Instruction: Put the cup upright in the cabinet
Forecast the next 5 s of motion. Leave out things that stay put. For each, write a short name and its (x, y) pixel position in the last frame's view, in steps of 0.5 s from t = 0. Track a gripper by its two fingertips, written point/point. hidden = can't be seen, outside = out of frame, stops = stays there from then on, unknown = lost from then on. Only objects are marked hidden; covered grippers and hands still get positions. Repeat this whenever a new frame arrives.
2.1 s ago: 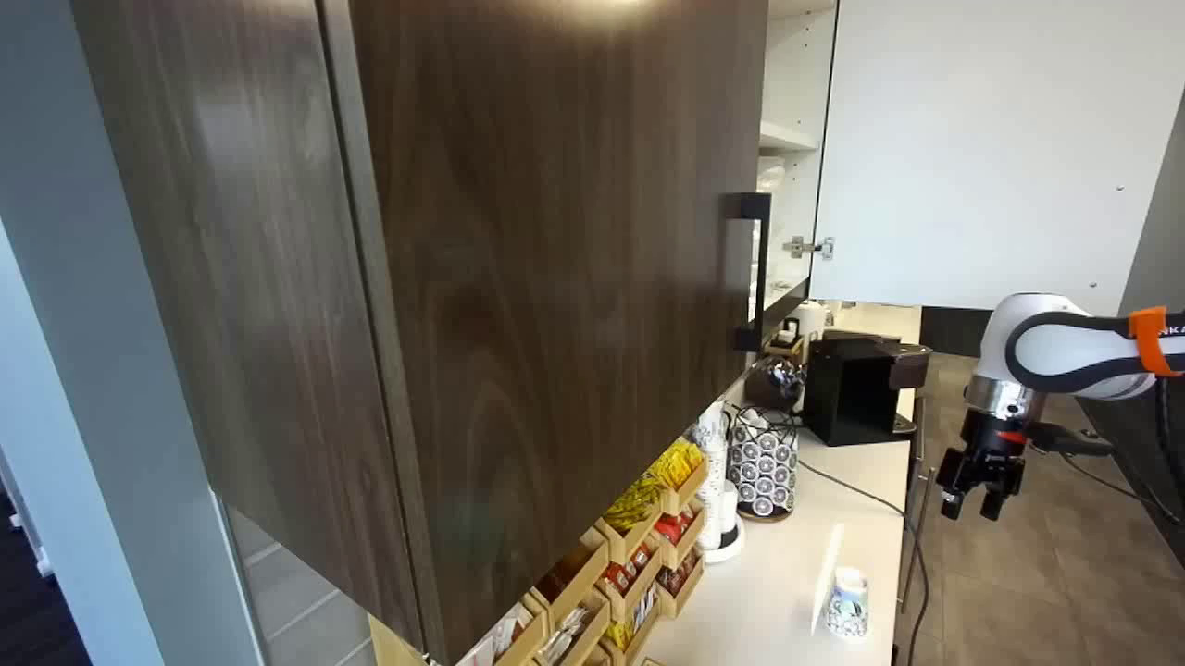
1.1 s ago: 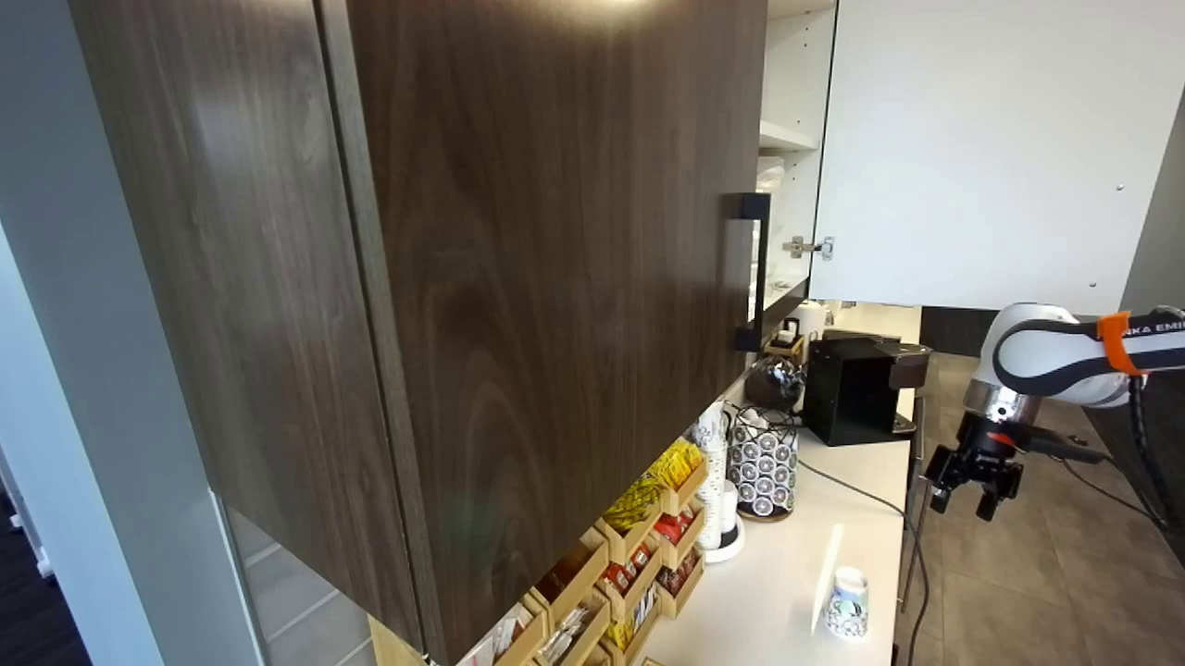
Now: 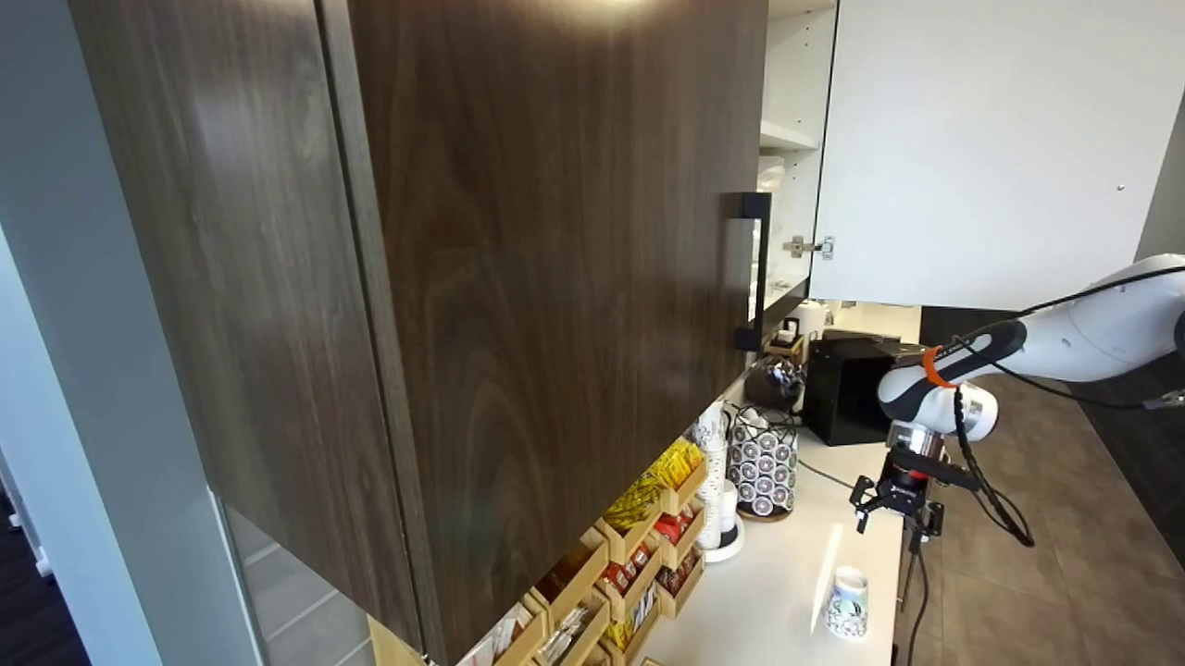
patterned paper cup: (846, 605) (846, 605) (846, 605) (846, 605) (846, 605) (845, 604) (844, 604) (842, 603) (834, 600) (818, 588) (819, 576)
gripper: (912, 553)/(864, 535) (911, 548)/(863, 530) (902, 569)/(854, 549) (886, 585)/(840, 561) (882, 588)/(838, 562) (878, 593)/(834, 568) (875, 594)/(831, 569) (867, 597)/(833, 576) (856, 590)/(827, 572) (829, 580)/(800, 566) (827, 570)/(797, 563)

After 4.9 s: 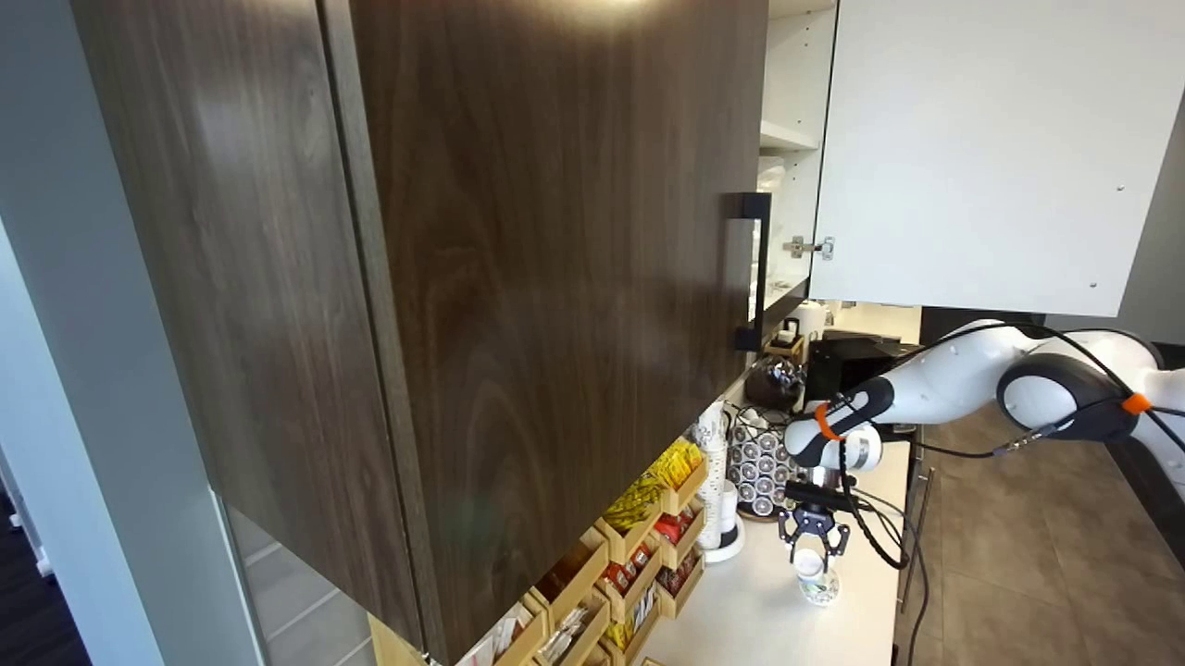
patterned paper cup: (817, 577) (830, 568) (813, 566) (791, 562) (793, 561) (796, 561) (811, 565) (820, 570) (815, 566) stops
gripper: (824, 571)/(795, 563) (838, 565)/(809, 561) (843, 568)/(800, 560) (849, 564)/(806, 553) (850, 544)/(810, 523) (850, 540)/(811, 518) (856, 535)/(822, 510) (861, 554)/(826, 530) (866, 566)/(831, 542) (852, 571)/(825, 554) (832, 561)/(825, 556)

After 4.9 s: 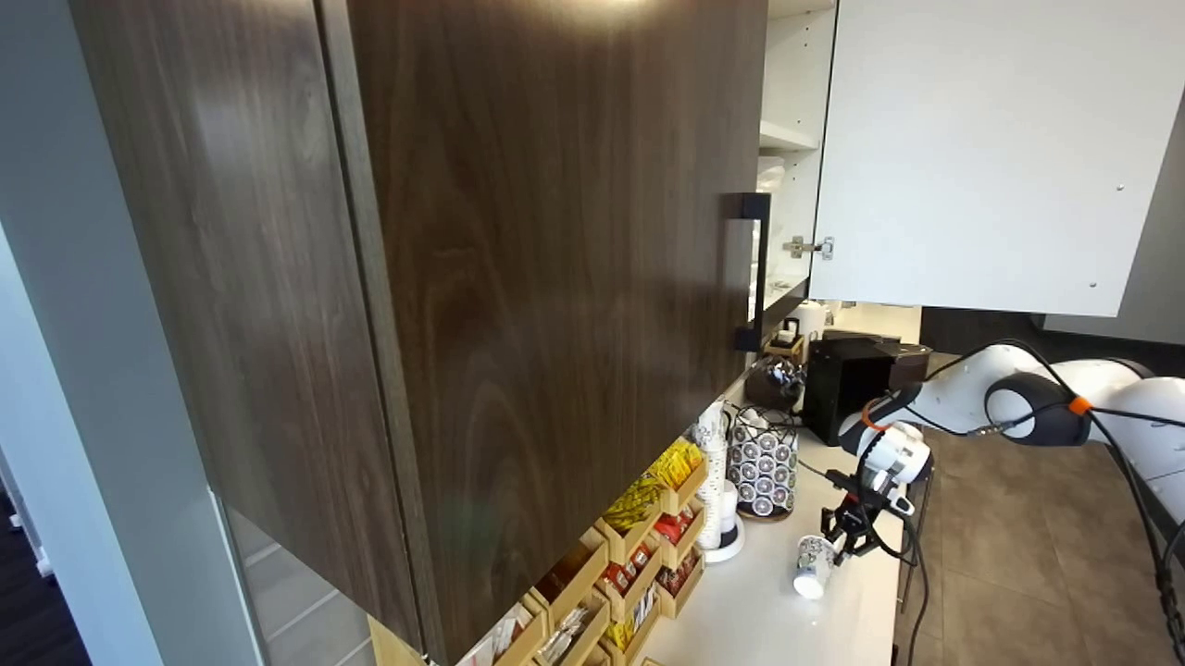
patterned paper cup: (813, 566) (800, 541) (804, 518) (811, 506) (814, 500) (818, 460) (831, 429) (844, 404) (841, 386) (833, 330) (816, 303)
gripper: (837, 567)/(826, 558) (825, 542)/(824, 541) (826, 512)/(824, 511) (832, 491)/(830, 491) (834, 488)/(832, 488) (835, 443)/(833, 443) (846, 411)/(844, 411) (857, 377)/(856, 377) (854, 371)/(853, 371) (853, 297)/(852, 297) (857, 237)/(855, 237)

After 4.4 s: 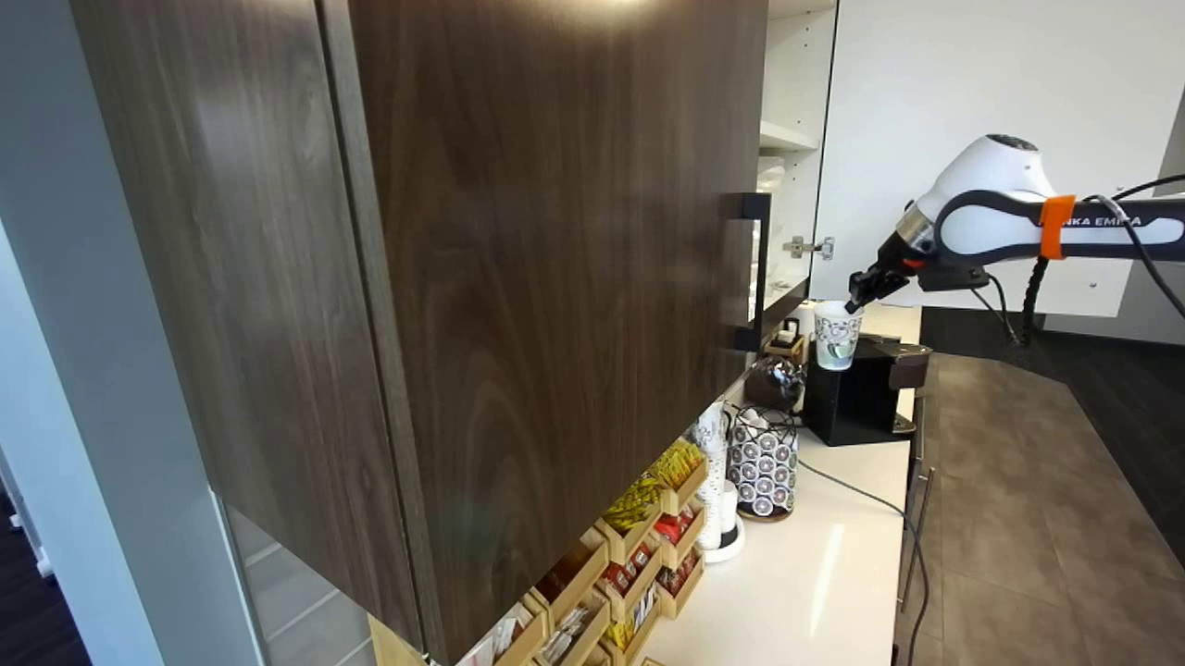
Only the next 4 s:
patterned paper cup: (837, 335) (820, 309) (802, 282) (789, 265) stops
gripper: (851, 312)/(850, 312) (859, 245)/(858, 245) (828, 235)/(827, 235) (804, 246)/(803, 245) (796, 245)/(795, 245) (791, 247)/(784, 246) (804, 230)/(782, 226) (820, 212)/(794, 209) (827, 214)/(802, 212)

